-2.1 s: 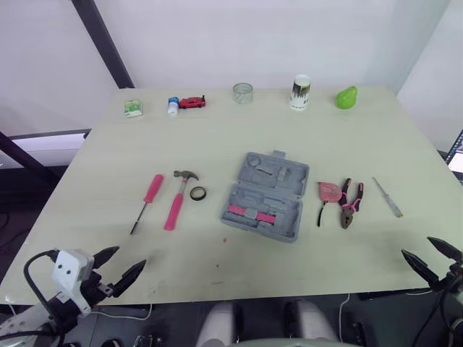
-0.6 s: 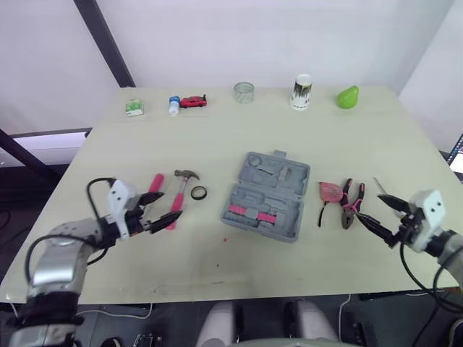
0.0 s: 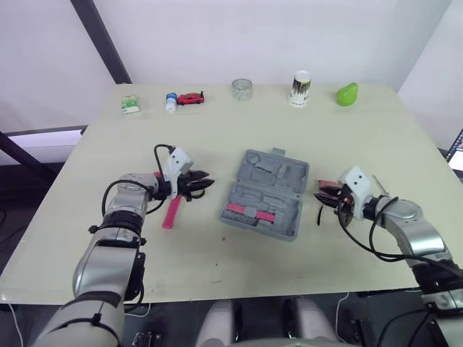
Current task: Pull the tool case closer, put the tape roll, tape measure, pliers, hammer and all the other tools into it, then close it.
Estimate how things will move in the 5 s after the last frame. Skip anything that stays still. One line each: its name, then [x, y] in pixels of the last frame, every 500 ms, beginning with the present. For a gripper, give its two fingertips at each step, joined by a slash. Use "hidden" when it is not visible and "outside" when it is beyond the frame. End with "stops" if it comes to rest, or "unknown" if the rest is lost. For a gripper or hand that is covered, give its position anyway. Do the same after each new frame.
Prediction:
grey plastic tool case: [265, 196] [265, 196] [262, 194] [259, 194] [259, 195] [259, 200] [259, 210] [258, 223] [258, 238] [258, 241] [259, 249]
left gripper: [209, 174]/[215, 181] [222, 175]/[224, 177] [222, 178]/[224, 180] [227, 177]/[228, 179] [231, 179]/[232, 181] [231, 186]/[232, 188] [229, 199]/[229, 201] [225, 215]/[225, 217] [221, 231]/[221, 233] [221, 233]/[221, 235] [221, 241]/[221, 243]
right gripper: [313, 194]/[319, 188] [303, 196]/[304, 194] [294, 195]/[294, 194] [291, 197]/[291, 195] [290, 198]/[291, 196] [291, 200]/[292, 199] [293, 210]/[293, 209] [293, 221]/[293, 220] [292, 231]/[292, 229] [292, 232]/[293, 231] [294, 238]/[294, 237]

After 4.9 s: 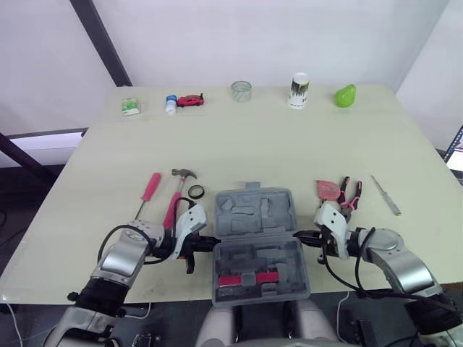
grey plastic tool case: [259, 247] [260, 255] [264, 260] stops
left gripper: [221, 240]/[221, 242] [224, 246]/[224, 248] [226, 251]/[226, 254] [226, 254]/[226, 256] [225, 255]/[225, 257] [220, 258]/[220, 261] [208, 257]/[209, 259] [180, 251]/[184, 254] [152, 245]/[159, 249] [114, 243]/[135, 252] [109, 246]/[134, 256]
right gripper: [293, 236]/[294, 234] [297, 247]/[297, 246] [299, 252]/[300, 251] [300, 254]/[301, 252] [300, 253]/[300, 252] [299, 253]/[300, 252] [311, 251]/[312, 250] [341, 247]/[342, 245] [371, 243]/[373, 240] [394, 243]/[406, 235] [402, 243]/[423, 233]

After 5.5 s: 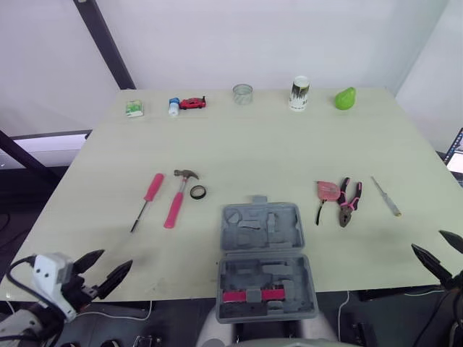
black tape roll: [198, 193] [198, 193] [198, 193] [198, 193] [198, 193] [198, 193] hidden [210, 192] [229, 203] [239, 211] [239, 210]
left gripper: [105, 249]/[133, 260] [139, 226]/[162, 242] [163, 210]/[179, 236] [187, 187]/[192, 210] [192, 184]/[192, 207] [198, 184]/[196, 202] [199, 188]/[199, 195] [211, 193]/[210, 200] [231, 205]/[230, 213] [242, 213]/[240, 221] [243, 212]/[242, 220]
right gripper: [411, 244]/[439, 231] [374, 238]/[394, 215] [344, 243]/[354, 209] [333, 226]/[343, 191] [332, 224]/[344, 190] [331, 224]/[343, 189] [330, 230]/[339, 193] [330, 238]/[337, 198] [337, 241]/[344, 202] [350, 243]/[357, 205] [354, 244]/[362, 207]

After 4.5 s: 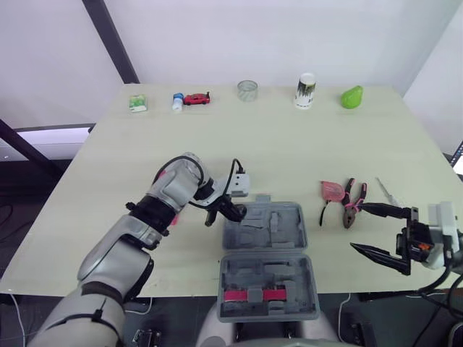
left gripper: [242, 213]/[240, 221] [243, 212]/[242, 220] [239, 210]/[237, 219] [238, 210]/[236, 219] [238, 211]/[235, 220] [239, 209]/[235, 222] [242, 203]/[238, 221] [245, 198]/[244, 215] [246, 199]/[246, 214] [246, 201]/[246, 212] [245, 203]/[246, 209]
right gripper: [350, 243]/[357, 205] [354, 244]/[362, 207] [354, 245]/[362, 207] [354, 245]/[362, 207] [353, 243]/[362, 206] [353, 241]/[362, 204] [352, 239]/[362, 203] [350, 237]/[360, 202] [345, 235]/[357, 200] [339, 233]/[352, 199] [333, 231]/[347, 198]

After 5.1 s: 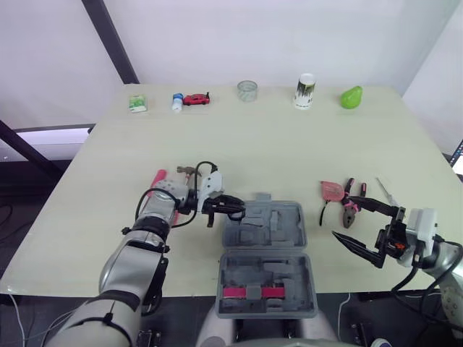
left gripper: [245, 203]/[246, 209] [240, 198]/[241, 204] [234, 194]/[236, 199] [182, 205]/[196, 220] [128, 242]/[152, 253] [101, 258]/[130, 266] [123, 231]/[151, 244] [181, 202]/[198, 228] [210, 196]/[217, 232] [222, 191]/[223, 232] [220, 191]/[221, 232]
right gripper: [331, 231]/[347, 197] [331, 231]/[346, 198] [331, 231]/[345, 199] [357, 228]/[378, 206] [398, 244]/[425, 231] [420, 254]/[449, 244] [396, 238]/[423, 225] [342, 214]/[368, 201] [319, 209]/[342, 202] [308, 208]/[329, 205] [314, 208]/[323, 206]

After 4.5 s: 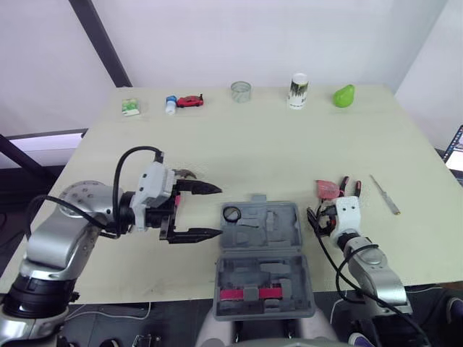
pink tape measure: [328, 192] [326, 191] [323, 201] [319, 226] [323, 243] [323, 255] stops
left gripper: [222, 191]/[223, 232] [220, 191]/[221, 232] [220, 192]/[221, 234] [224, 194]/[223, 238] [227, 203]/[223, 248] [228, 209]/[221, 257] [229, 210]/[222, 260] [227, 211]/[221, 260] [221, 213]/[217, 262] stops
right gripper: [308, 208]/[329, 205] [314, 208]/[323, 206] [319, 217]/[322, 216] [325, 240]/[327, 240] [326, 258]/[328, 257] [320, 273]/[323, 271] [320, 291]/[337, 265] [343, 275]/[352, 241] [331, 270]/[324, 233] [329, 269]/[316, 236] [327, 267]/[315, 236]

